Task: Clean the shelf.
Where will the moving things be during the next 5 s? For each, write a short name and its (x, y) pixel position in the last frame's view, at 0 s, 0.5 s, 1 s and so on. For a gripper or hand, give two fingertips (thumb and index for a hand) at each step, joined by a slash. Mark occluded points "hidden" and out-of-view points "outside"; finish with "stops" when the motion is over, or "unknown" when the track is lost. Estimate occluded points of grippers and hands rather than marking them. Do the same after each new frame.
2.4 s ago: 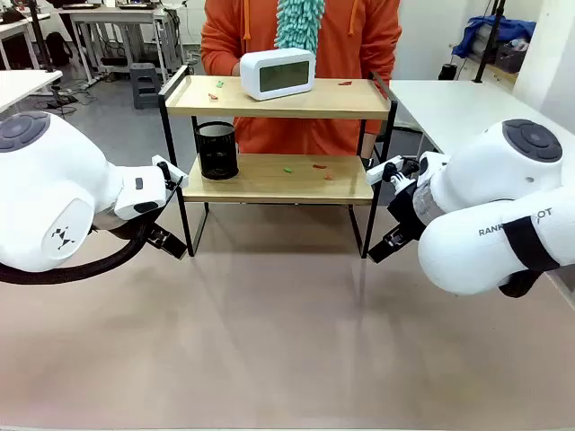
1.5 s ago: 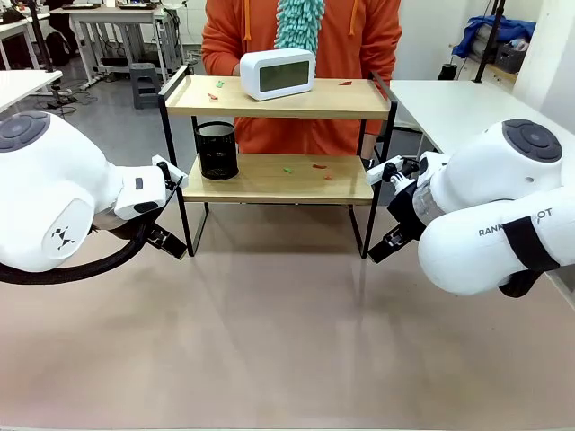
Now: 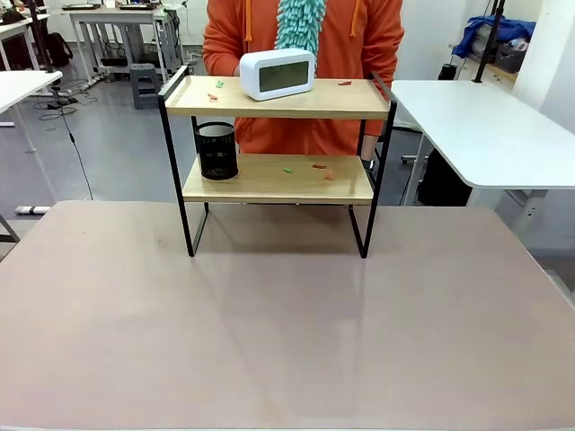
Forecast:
teal microfiber duster: (300, 20) (279, 18) (174, 34) (131, 78) (128, 75) (133, 78) (132, 77) (131, 76) (126, 74) (124, 74) (120, 76)
hand on the left: (286, 59)/(298, 70) (271, 57)/(284, 69) (216, 47)/(213, 63) (175, 53)/(169, 70) (173, 51)/(167, 68) (175, 53)/(169, 70) (174, 52)/(168, 69) (173, 51)/(167, 69) (170, 51)/(163, 68) (169, 51)/(162, 67) (175, 61)/(170, 75)
robot's left gripper: outside outside outside outside outside (39, 70)/(40, 122) (31, 66)/(32, 118) (40, 44)/(49, 105) (75, 44)/(82, 102) (86, 64)/(89, 89) (90, 65)/(92, 88)

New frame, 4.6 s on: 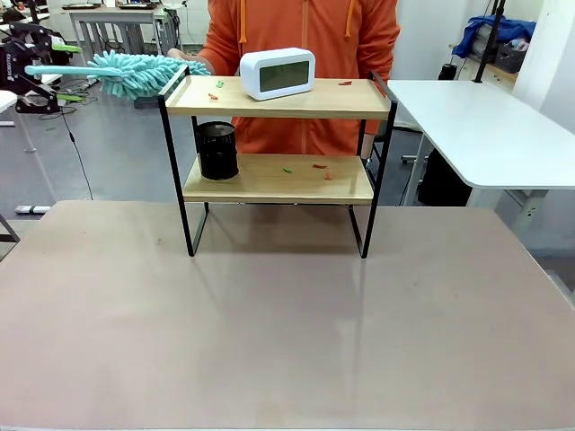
teal microfiber duster: (124, 74) (119, 76) (114, 79) (61, 39) (20, 101) (20, 111) (20, 122) (20, 124) (18, 130) (49, 161) (89, 192)
black mesh pen holder: (217, 151) (217, 151) (217, 151) (217, 151) (217, 151) (217, 151) (217, 151) (231, 136) (275, 40) (268, 25) (262, 32)
hand on the left: (169, 51)/(162, 67) (177, 63)/(172, 77) (185, 75)/(182, 87) outside outside outside outside outside outside outside outside
hand on the right: outside outside outside outside outside outside (221, 121)/(234, 140) (230, 117)/(233, 137) (285, 29)/(278, 35) (279, 10)/(271, 13) (272, 17)/(264, 21)
robot's left gripper: (90, 71)/(92, 83) (91, 68)/(92, 85) (90, 72)/(91, 80) outside outside outside outside outside outside outside outside

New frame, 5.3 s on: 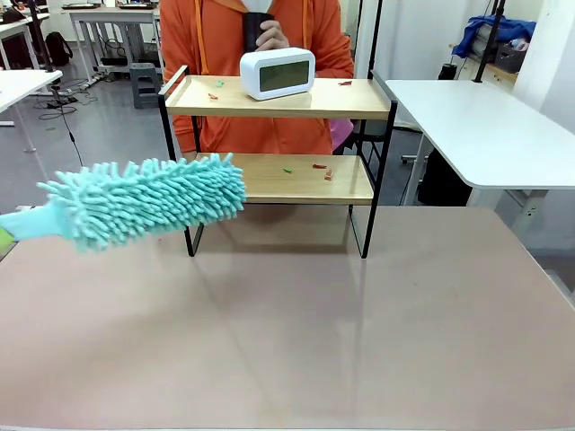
teal microfiber duster: (112, 210) (115, 210) (160, 193) (193, 177) (206, 176) (226, 180) (261, 180) (298, 190) (284, 218) (254, 218) (230, 214)
black mesh pen holder: (259, 37) (267, 19) (291, 9) (310, 3) (316, 4) stops
green paper scrap: (287, 170) (287, 170) (287, 170) (287, 170) (287, 170) (287, 170) hidden hidden (359, 282) (360, 286) (360, 288)
red paper scrap: (319, 166) (319, 166) (319, 166) (319, 166) (319, 166) (319, 166) (321, 166) (354, 175) (360, 236) (359, 251) (359, 251)
orange paper scrap: (328, 176) (328, 176) (328, 176) (328, 176) (328, 176) (328, 176) (328, 176) (353, 182) hidden hidden (373, 203)
hand on the right: (269, 22)/(261, 25) (279, 2)/(270, 4) (301, 1)/(291, 3) (319, 0)/(308, 3) (325, 0)/(314, 4) stops
robot's left gripper: (7, 252)/(6, 251) (5, 251)/(3, 250) (96, 213)/(92, 214) (167, 222)/(162, 222) (182, 210)/(176, 211) (205, 217)/(199, 217) (240, 218)/(235, 219) (279, 231)/(273, 230) (247, 250)/(242, 248) (189, 250)/(185, 249) (184, 243)/(179, 242)

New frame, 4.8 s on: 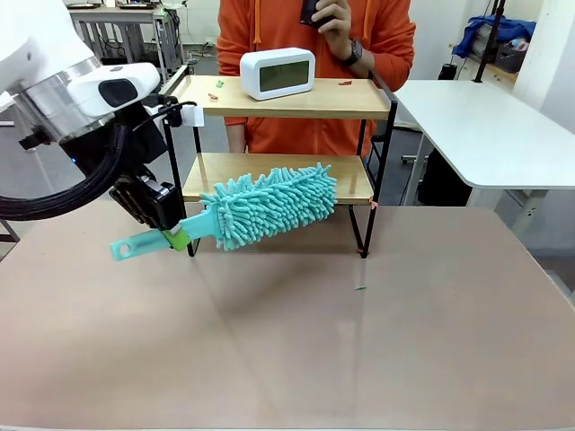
teal microfiber duster: (235, 214) (223, 214) (134, 192) (52, 153) (60, 165) (103, 199) (186, 218) (238, 187) (266, 193) (285, 205) (285, 225)
robot's left gripper: (185, 248)/(181, 247) (163, 245)/(159, 245) (2, 229)/(5, 230) outside outside outside (126, 256)/(124, 256) (193, 221)/(189, 222) (231, 228)/(227, 229) (257, 236)/(252, 236) (254, 258)/(249, 258)

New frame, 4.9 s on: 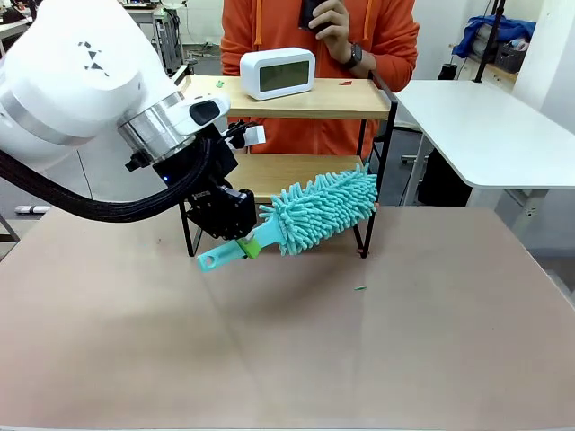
teal microfiber duster: (295, 217) (244, 257) (226, 224) (171, 214) (115, 204) (70, 197) (139, 201) (205, 211) (270, 226) (298, 221) (291, 254)
robot's left gripper: (259, 256)/(255, 256) (192, 281)/(188, 280) (168, 255)/(165, 255) (42, 211)/(41, 213) outside outside (49, 245)/(47, 245) (152, 253)/(148, 252) (220, 267)/(216, 265) (257, 255)/(253, 254) (249, 279)/(245, 278)

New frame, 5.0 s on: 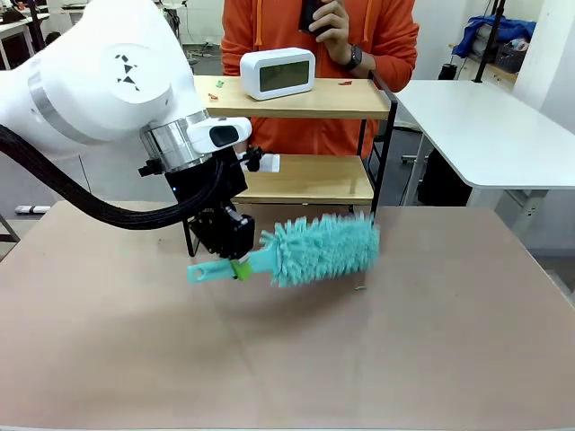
teal microfiber duster: (291, 254) (274, 274) (250, 214) (140, 161) (31, 108) (18, 167) (12, 149) stops
black mesh pen holder: (316, 10) (316, 10) (315, 11) (314, 12) (313, 14) (311, 15) (305, 25) (259, 103) (228, 144) (222, 146) (222, 146)
white digital clock: (278, 74) (278, 74) (278, 74) (278, 74) (278, 74) (278, 74) (278, 74) (278, 74) (278, 74) (278, 74) (310, 7)
hand on the right: (325, 4)/(314, 16) (325, 4)/(314, 16) (324, 4)/(312, 19) (323, 3)/(313, 12) (322, 1)/(315, 5) (320, 1)/(313, 4) (315, 9)/(304, 15) (267, 84)/(256, 100) (266, 75)/(257, 85) (270, 48)/(300, 62) (320, 0)/(303, 8)
robot's left gripper: (249, 279)/(245, 278) (221, 293)/(217, 291) (170, 239)/(169, 241) (3, 195)/(7, 198) outside outside outside stops

